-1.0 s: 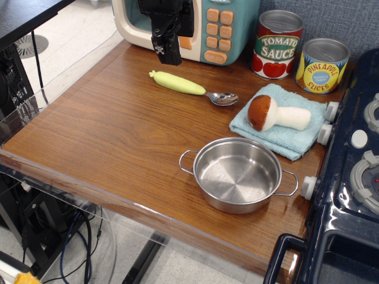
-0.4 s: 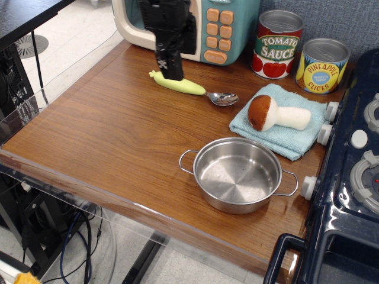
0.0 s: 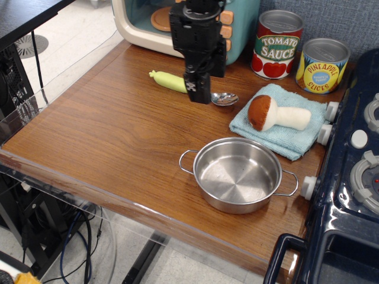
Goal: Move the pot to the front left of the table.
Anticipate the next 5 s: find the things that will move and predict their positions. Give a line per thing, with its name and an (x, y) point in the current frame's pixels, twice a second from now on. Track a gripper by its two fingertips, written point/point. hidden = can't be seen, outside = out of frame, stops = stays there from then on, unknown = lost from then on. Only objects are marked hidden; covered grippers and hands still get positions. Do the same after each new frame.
silver two-handled pot: (237, 175) (237, 175) (237, 175) (237, 175) (239, 178) (240, 180) (235, 164) (199, 121) (152, 77) (120, 74) (102, 87)
black robot gripper: (201, 101)/(217, 75) (234, 136)/(253, 107) (251, 150)/(271, 122) (254, 165)/(276, 141) (256, 168)/(272, 151) (256, 169)/(265, 159) (254, 153)/(261, 144) (213, 108)/(219, 100) (162, 64)/(166, 57) (128, 62)/(131, 55) (108, 75)/(111, 67)

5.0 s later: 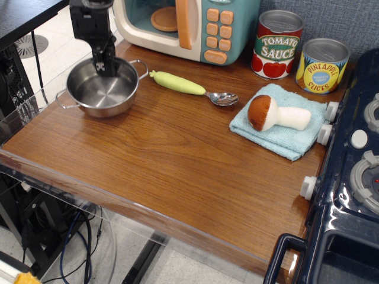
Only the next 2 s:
silver two-handled pot: (102, 87) (103, 95) (105, 99) stops
black robot gripper: (108, 75)/(111, 67) (108, 82)/(111, 73) (108, 87)/(111, 73) (106, 84)/(110, 64) (103, 64)/(107, 44)

